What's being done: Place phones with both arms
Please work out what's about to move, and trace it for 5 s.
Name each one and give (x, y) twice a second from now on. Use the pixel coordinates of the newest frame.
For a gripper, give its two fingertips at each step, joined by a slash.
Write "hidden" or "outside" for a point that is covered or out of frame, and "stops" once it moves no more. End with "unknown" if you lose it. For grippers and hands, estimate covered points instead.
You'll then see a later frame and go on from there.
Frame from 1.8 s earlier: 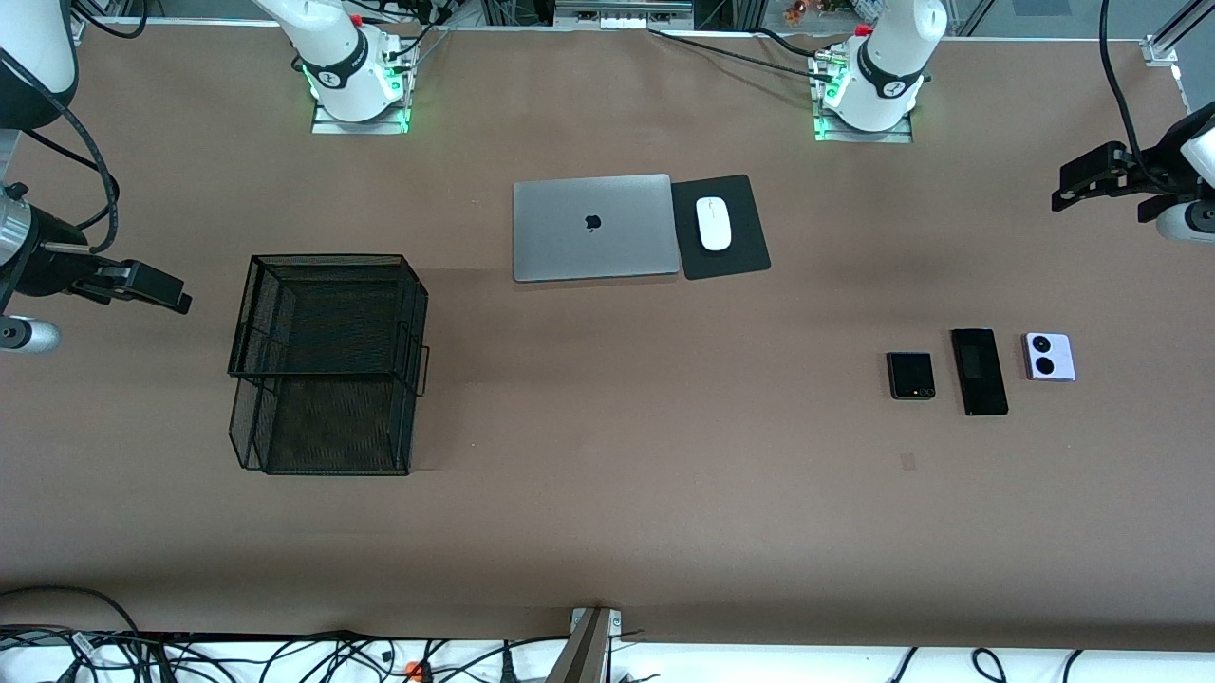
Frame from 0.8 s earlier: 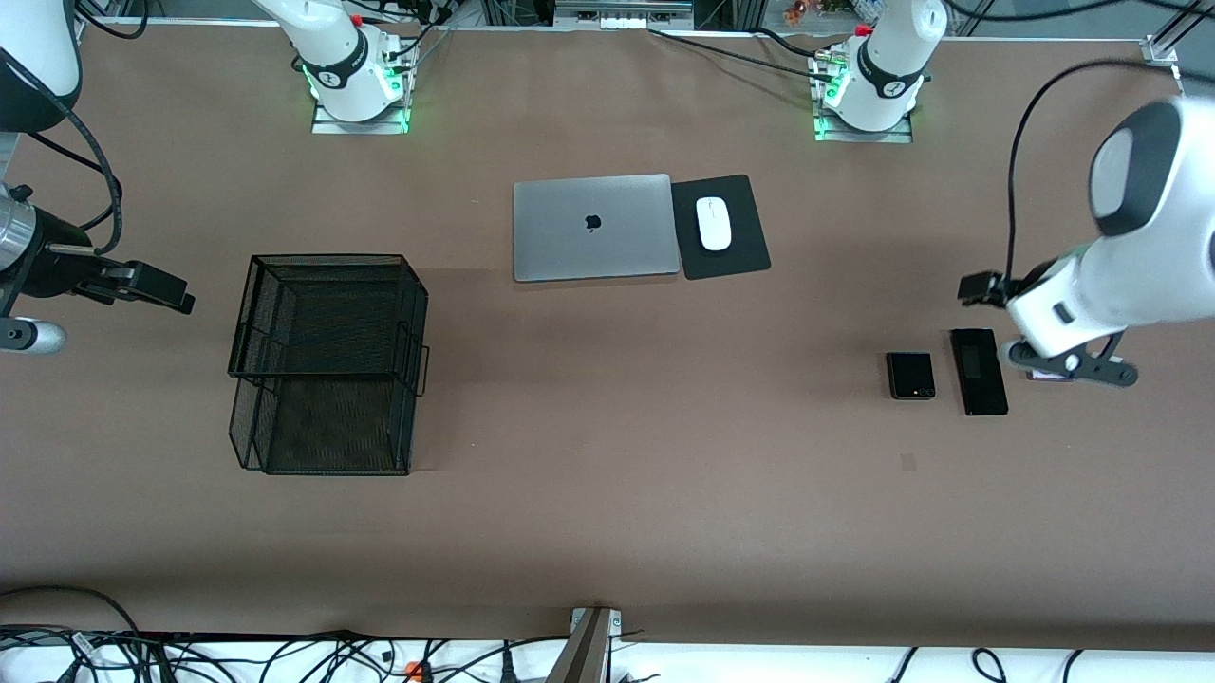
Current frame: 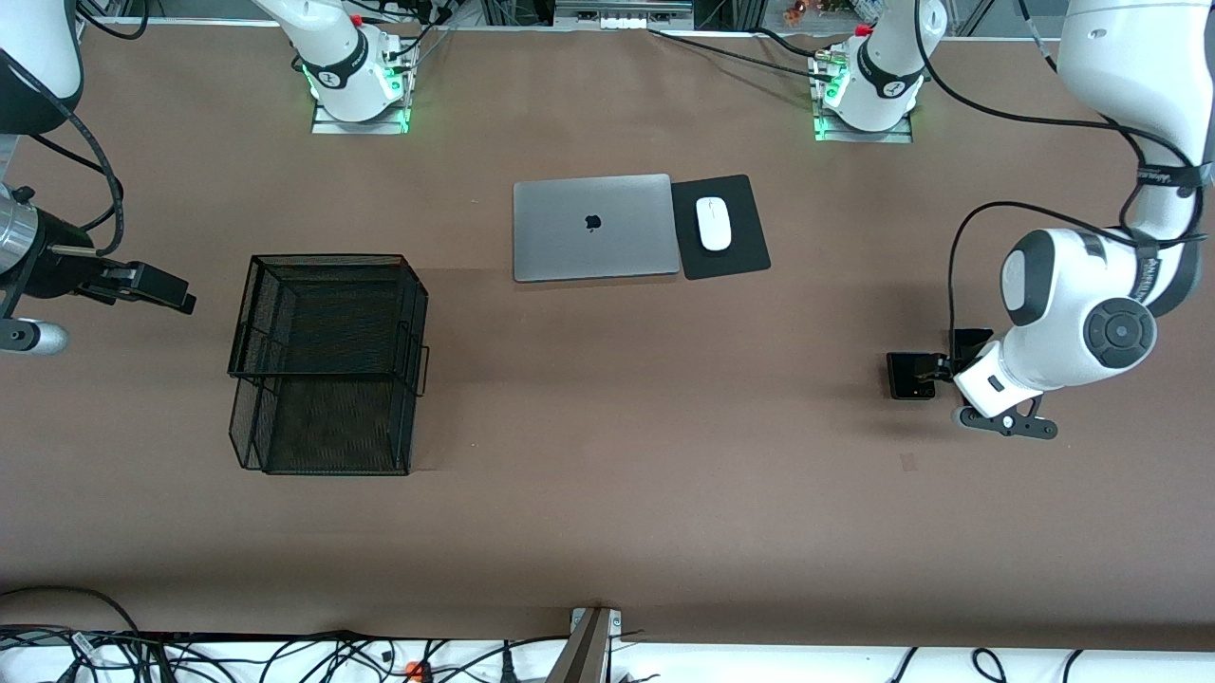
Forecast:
small square black folded phone: (911, 376) (911, 376) (911, 376) (911, 376) (911, 376) (911, 376) (911, 376) (911, 376) (850, 376) (778, 376) hidden
robot's left gripper: (922, 375)/(977, 384) (903, 378)/(953, 377) (888, 373)/(936, 372) (878, 372)/(926, 373) (883, 371)/(932, 374) (888, 370)/(936, 373) (886, 371)/(932, 374) (889, 373)/(929, 375) (869, 383)/(911, 383) (761, 373)/(804, 375) (646, 368)/(687, 368)

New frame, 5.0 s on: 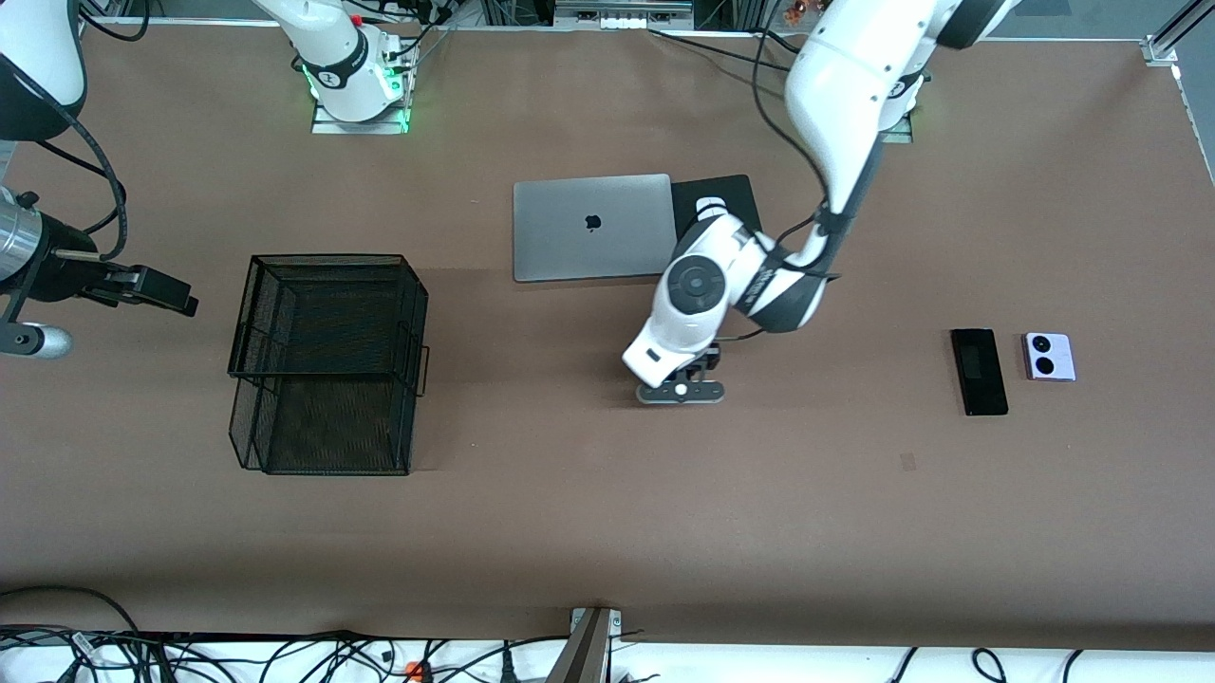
robot's left gripper: (644, 369)/(686, 368) (598, 374)/(638, 370) (589, 376)/(637, 371) (617, 380)/(667, 376) (713, 388)/(766, 390) (834, 393)/(892, 401) (918, 384)/(975, 394) (957, 371)/(1011, 377) (975, 366)/(1026, 366) (960, 369)/(1009, 368) (955, 369)/(1003, 368)
robot's right gripper: (122, 300)/(191, 309) (120, 302)/(189, 312) (118, 301)/(186, 311) (117, 294)/(185, 306) (213, 309)/(281, 314) (407, 341)/(469, 346) (535, 352)/(590, 352) (588, 366)/(639, 360) (591, 371)/(641, 363) stops

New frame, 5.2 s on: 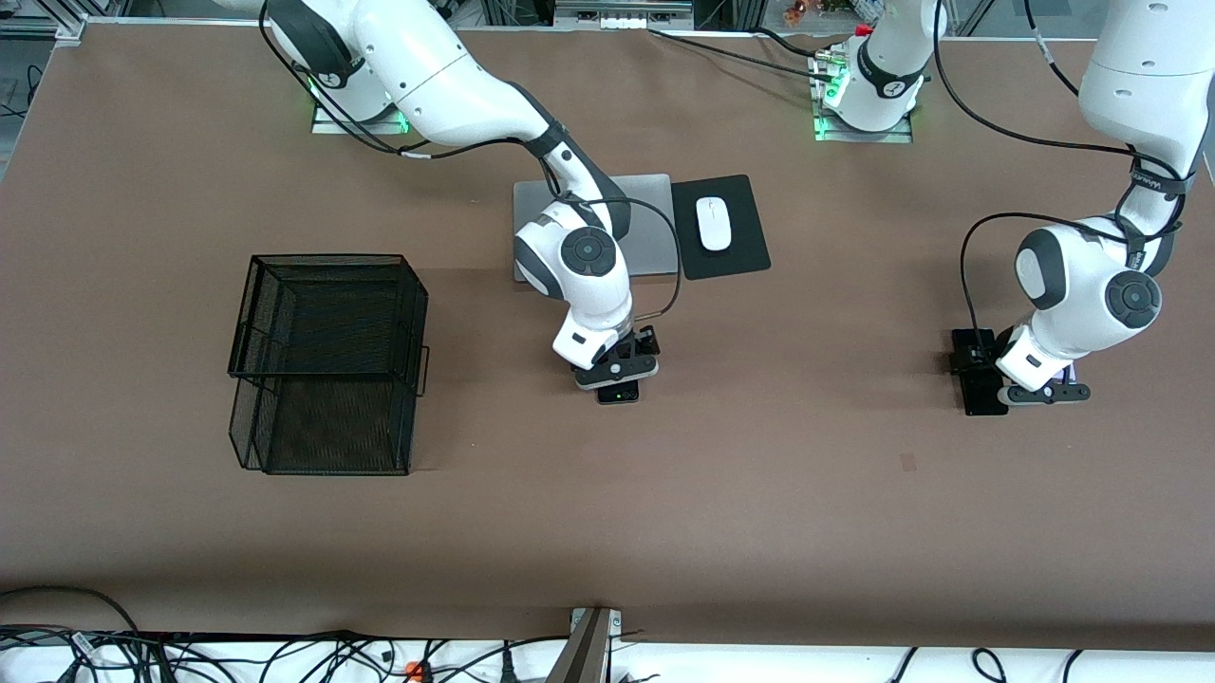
small square black folded phone: (615, 378) (615, 378) (617, 379) (619, 381) hidden hidden hidden (281, 304) (283, 305) (284, 309) (290, 317)
long black smartphone: (978, 372) (978, 372) (978, 372) (978, 372) (979, 373) (946, 376) (887, 380) (828, 383) (736, 380) (656, 379) (628, 379)
robot's left gripper: (954, 370)/(1002, 368) (952, 370)/(999, 368) (953, 371)/(1001, 369) (956, 372)/(996, 369) (958, 373)/(996, 369) (951, 370)/(989, 367) (934, 370)/(973, 367) (805, 382)/(846, 375) (712, 380)/(754, 374) (626, 378)/(667, 374) (600, 380)/(640, 375)
robot's right gripper: (593, 375)/(641, 365) (590, 376)/(638, 366) (593, 375)/(640, 364) (588, 381)/(628, 373) (480, 398)/(531, 398) (294, 355)/(353, 359) (259, 307)/(312, 313) (247, 293)/(297, 300) (256, 299)/(303, 307) stops

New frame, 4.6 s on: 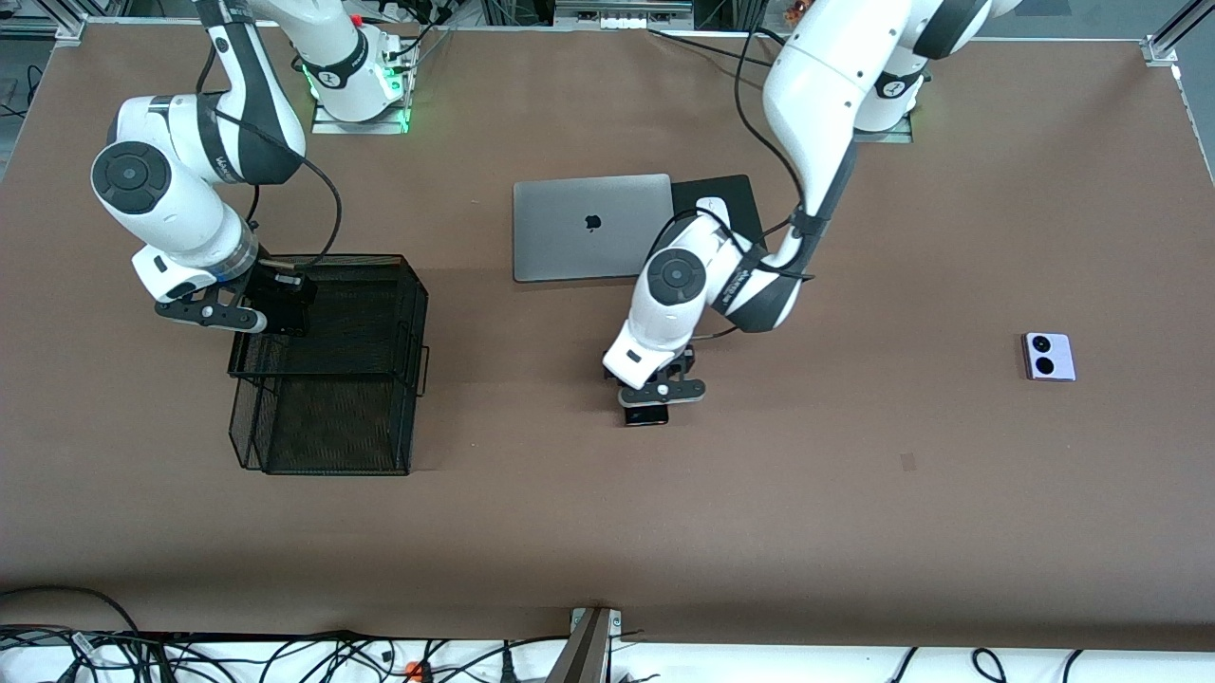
robot's left gripper: (619, 378)/(659, 375) (600, 379)/(640, 375) (599, 379)/(639, 374) (603, 388)/(652, 381) (694, 401)/(748, 394) (828, 405)/(886, 405) (977, 394)/(1037, 395) (1049, 385)/(1108, 388) (1055, 370)/(1112, 374) (1032, 361)/(1084, 365) (1033, 359)/(1083, 361)
robot's right gripper: (256, 297)/(303, 305) (260, 296)/(309, 304) (250, 304)/(306, 314) (236, 304)/(296, 315) (323, 324)/(382, 330) (472, 358)/(532, 351) (573, 380)/(627, 373) (597, 390)/(647, 381) stops

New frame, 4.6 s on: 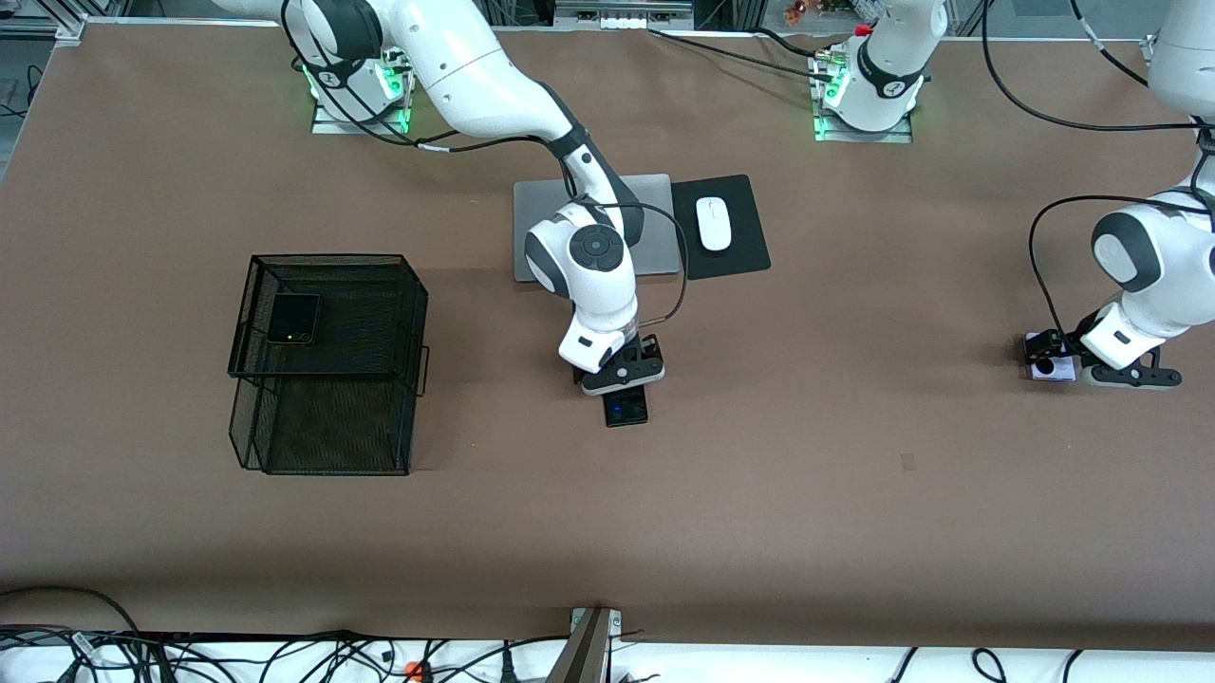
long black smartphone: (621, 381) (622, 382) (614, 386) (552, 393) (422, 372) (364, 312) (352, 294) (355, 294) (361, 301) stops
lavender folded phone: (1048, 357) (1048, 357) (1048, 357) (1049, 357) (1052, 357) (1041, 367) (972, 372) (873, 366) (760, 351) (689, 351) hidden
robot's left gripper: (1031, 361)/(1082, 364) (1033, 359)/(1082, 362) (1026, 361)/(1074, 363) (1024, 363)/(1072, 364) (1028, 364)/(1069, 365) (1014, 373)/(1054, 373) (970, 386)/(1013, 384) (848, 376)/(892, 375) (730, 353)/(775, 351) (650, 355)/(694, 354) (607, 363)/(650, 361)
robot's right gripper: (596, 389)/(644, 378) (596, 389)/(643, 377) (601, 389)/(641, 379) (545, 399)/(591, 395) (389, 374)/(444, 374) (335, 310)/(386, 314) (320, 292)/(367, 298) (331, 295)/(377, 301) (339, 303)/(385, 308) (340, 306)/(385, 310) (328, 311)/(384, 316)

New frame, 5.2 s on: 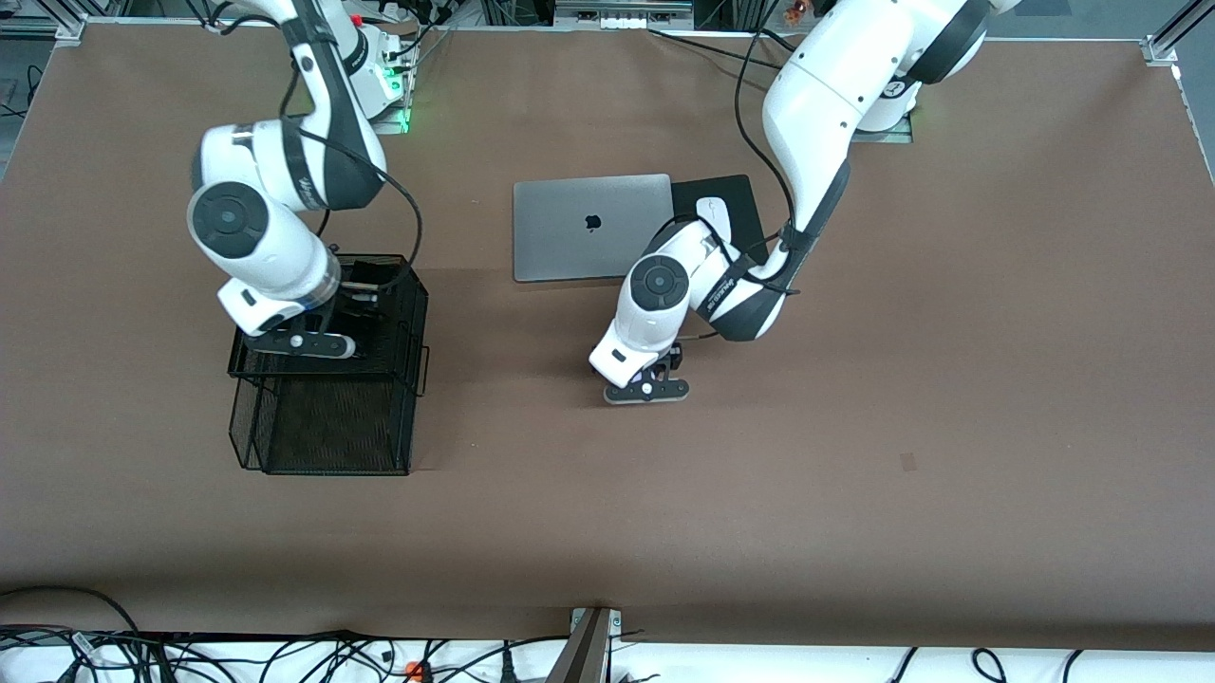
robot's left gripper: (608, 372)/(650, 370) (606, 381)/(649, 378) (606, 377)/(655, 371) (671, 383)/(724, 376) (792, 367)/(855, 366) (938, 336)/(1015, 337) (1031, 290)/(1115, 294) (1029, 219)/(1116, 225) (1017, 218)/(1100, 225) (1002, 234)/(1080, 241) (1004, 234)/(1083, 241)
robot's right gripper: (319, 311)/(377, 317) (292, 318)/(355, 324) (256, 306)/(318, 315) (248, 321)/(308, 331) (361, 356)/(421, 367) (532, 378)/(591, 381) (590, 391)/(643, 387) (602, 387)/(654, 381) stops

